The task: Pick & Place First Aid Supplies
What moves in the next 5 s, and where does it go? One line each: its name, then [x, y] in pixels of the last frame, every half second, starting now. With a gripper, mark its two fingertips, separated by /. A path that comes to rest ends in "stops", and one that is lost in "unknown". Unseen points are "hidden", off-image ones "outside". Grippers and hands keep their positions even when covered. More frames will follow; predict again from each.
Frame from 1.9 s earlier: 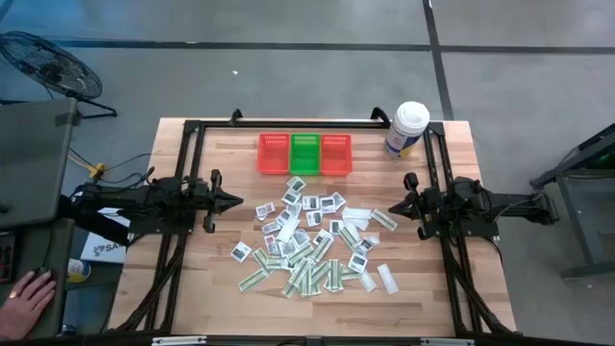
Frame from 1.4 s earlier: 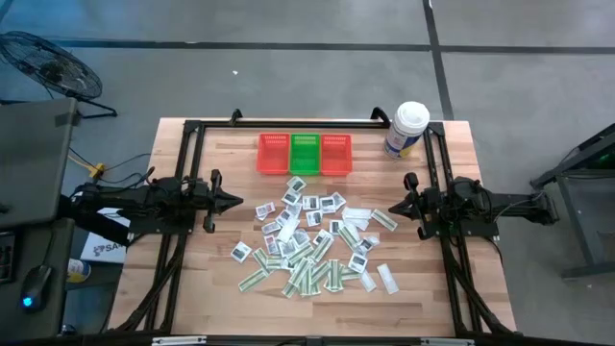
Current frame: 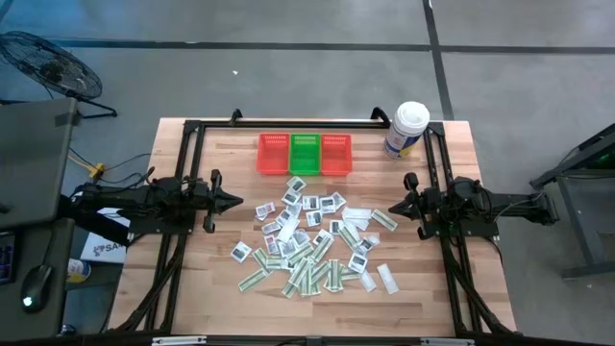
robot's right gripper: [388, 210]/[388, 210] [388, 210]/[388, 210] [388, 210]/[388, 210] [388, 211]/[388, 211] [392, 193]/[392, 193] [395, 206]/[395, 206] [392, 213]/[394, 212] [382, 210]/[390, 203] [389, 221]/[397, 215] [386, 226]/[394, 218] [385, 226]/[392, 217]

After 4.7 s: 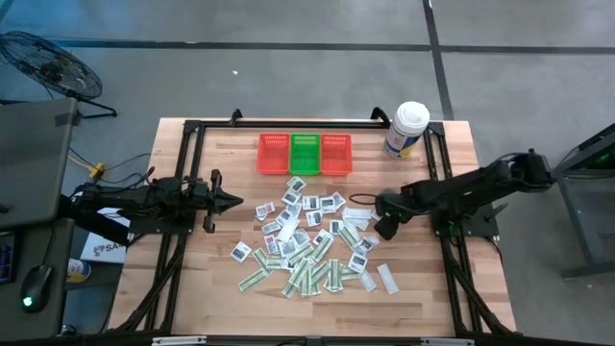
green printed bandage packet: [384, 219] [384, 219] [384, 219] [376, 207] [363, 187] [350, 167] hidden hidden hidden hidden [332, 161]
robot's right gripper: [384, 225]/[392, 217] [387, 224]/[392, 218] [390, 220]/[390, 220] [376, 215]/[376, 215] [361, 203]/[361, 203] [350, 173]/[350, 173] [336, 158]/[336, 158] [337, 161]/[339, 160] [332, 162]/[340, 160] [333, 157]/[343, 150] [321, 165]/[327, 151]

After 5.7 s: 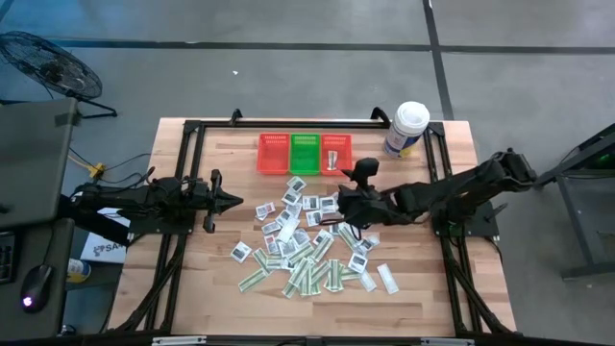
white bandage packet: hidden hidden [357, 213] [357, 213] [357, 213] [357, 213] [357, 213] [353, 205] [350, 198] [347, 189] [341, 177]
robot's right gripper: [340, 184]/[343, 170] [346, 197]/[350, 183] [363, 224]/[367, 210] [363, 240]/[363, 227] [360, 219]/[360, 206] [364, 219]/[364, 207] [367, 220]/[367, 209] [366, 219]/[367, 211] [366, 213]/[366, 213] [351, 183]/[352, 182] [344, 166]/[345, 166]

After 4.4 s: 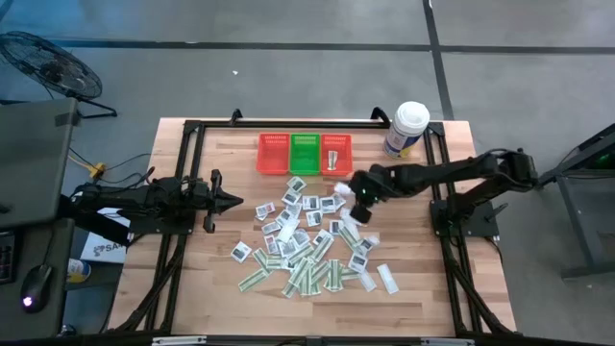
white bandage packet: [348, 191] [342, 180] [337, 168] [334, 163] stops
white bandage packet: [355, 216] [355, 216] [355, 216] [355, 216] [355, 216] [355, 216] [355, 216] [355, 216] [354, 216] [352, 214] [349, 200]
robot's right gripper: [355, 194]/[355, 194] [347, 165]/[347, 164] [339, 169]/[343, 166] [337, 173]/[345, 167] [352, 206]/[357, 197] [361, 230]/[363, 220] [363, 227]/[364, 219] [363, 226]/[364, 218] [363, 225]/[364, 219] [362, 222]/[362, 222] [356, 209]/[356, 208]

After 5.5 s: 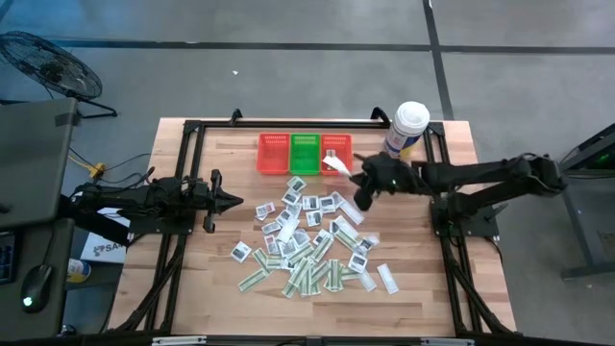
white bandage packet: [341, 167] [337, 152] [335, 155] [334, 163] stops
robot's right gripper: [349, 178]/[349, 177] [341, 160]/[341, 159] [341, 167]/[342, 166] [338, 170]/[344, 165] [365, 195]/[370, 189] [390, 220]/[396, 213] [397, 243]/[402, 235] [390, 267]/[397, 261] [384, 279]/[391, 274] [381, 281]/[389, 276] [382, 278]/[386, 275]

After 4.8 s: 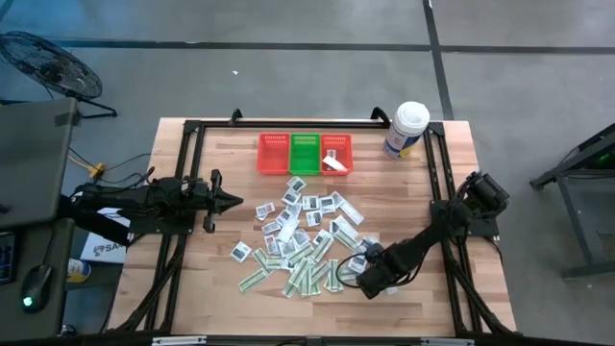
white bandage packet: [387, 279] [386, 279] hidden hidden hidden hidden [333, 161] stops
robot's right gripper: [381, 279]/[387, 274] [381, 274]/[383, 273] [366, 249]/[366, 249] [355, 187]/[355, 187] [333, 156]/[334, 156] [329, 158]/[334, 156] [335, 168]/[341, 164] [354, 196]/[359, 190] [351, 209]/[357, 203] stops

